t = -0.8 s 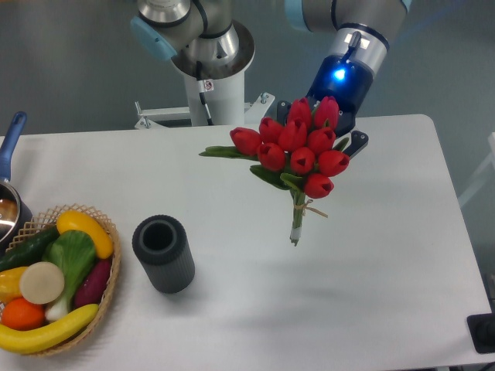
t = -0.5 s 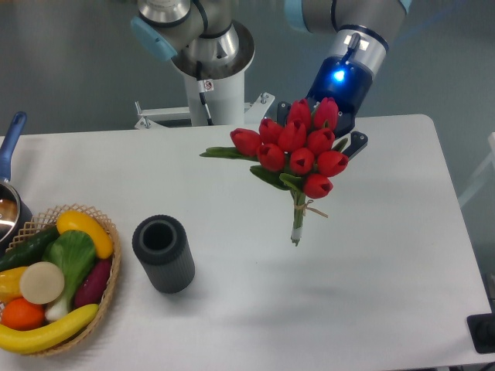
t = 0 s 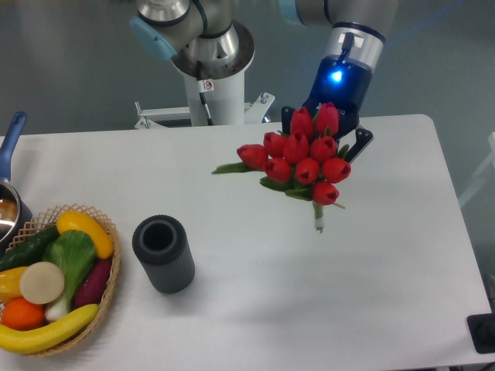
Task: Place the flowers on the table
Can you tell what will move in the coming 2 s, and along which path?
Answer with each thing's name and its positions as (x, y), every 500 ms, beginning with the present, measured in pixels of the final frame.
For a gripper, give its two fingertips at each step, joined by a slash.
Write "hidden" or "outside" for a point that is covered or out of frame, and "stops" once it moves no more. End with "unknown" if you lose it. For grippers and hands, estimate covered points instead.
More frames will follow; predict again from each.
red tulip bouquet: (300, 160) (288, 196) (286, 218) (285, 241) (284, 263)
robot gripper: (309, 173)/(321, 178) (303, 190)/(316, 196) (296, 200)/(318, 211) (289, 209)/(320, 226) (282, 219)/(322, 241)

